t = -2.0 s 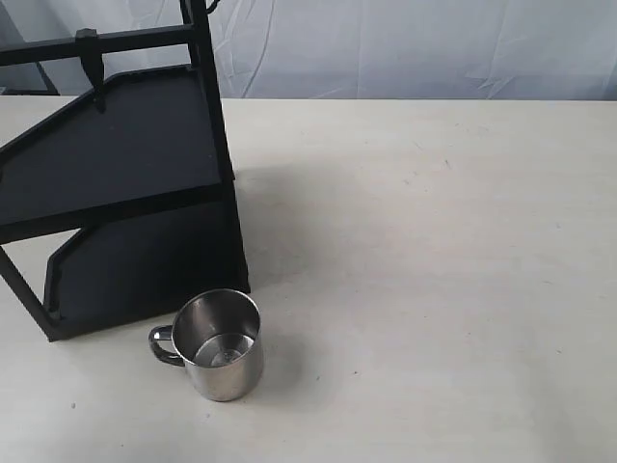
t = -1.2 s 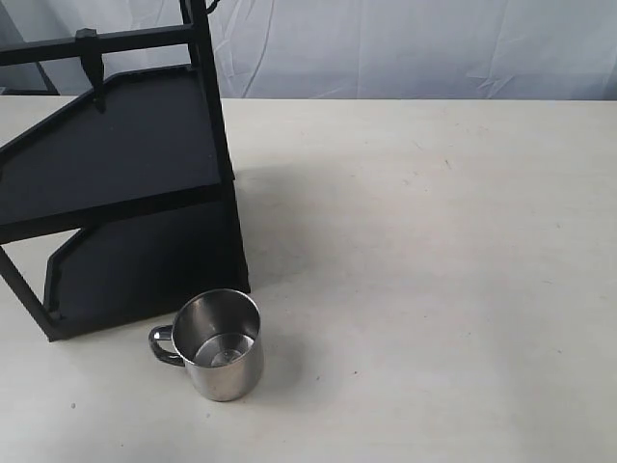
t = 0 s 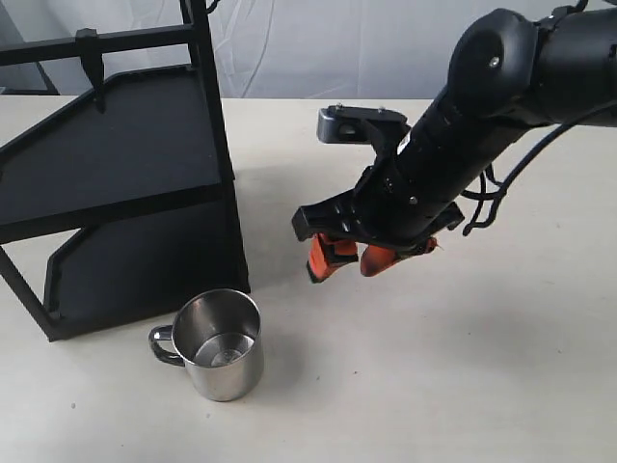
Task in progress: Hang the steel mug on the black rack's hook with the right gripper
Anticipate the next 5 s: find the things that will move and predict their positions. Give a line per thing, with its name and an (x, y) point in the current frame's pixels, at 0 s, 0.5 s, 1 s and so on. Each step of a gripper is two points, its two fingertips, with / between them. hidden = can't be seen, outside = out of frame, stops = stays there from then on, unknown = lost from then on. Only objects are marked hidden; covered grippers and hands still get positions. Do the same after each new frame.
steel mug: (216, 345) (216, 345) (216, 345) (216, 354) (197, 329) (147, 197) (136, 128) (123, 124) (103, 134) (81, 147) (64, 155)
black rack: (123, 181) (123, 181) (123, 181) (123, 181) (123, 181) (123, 181) (118, 177) (110, 176) stops
robot's right gripper: (311, 273)/(366, 267) (241, 288)/(293, 280) (233, 326)/(283, 312) (253, 328)/(266, 325) (240, 325)/(243, 325) (205, 172)/(209, 174) (194, 149)/(197, 152) (185, 138)/(188, 141) (179, 168)/(182, 171) (133, 158)/(136, 162) (122, 184)/(125, 188)

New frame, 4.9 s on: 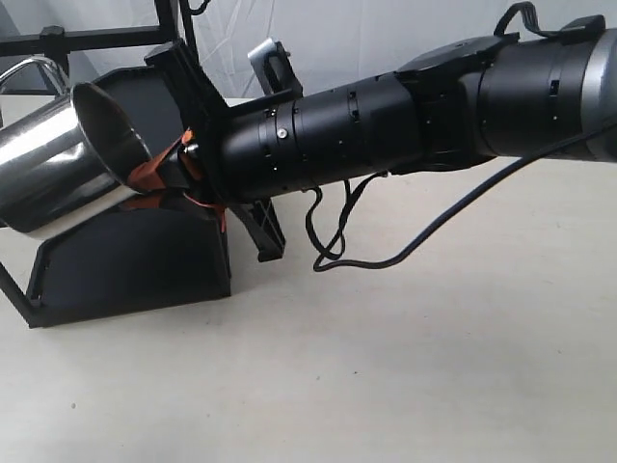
steel mug: (64, 157) (66, 147) (78, 154) (91, 173) (98, 169) (94, 168) stops
robot's right gripper: (124, 187)/(126, 191) (125, 180)/(128, 184) (138, 188)/(140, 192) (151, 209)/(154, 213) (151, 208)/(167, 230) (170, 190)/(209, 232) (387, 86)/(388, 86) (419, 69)/(420, 69) (484, 41)/(485, 40) outside outside

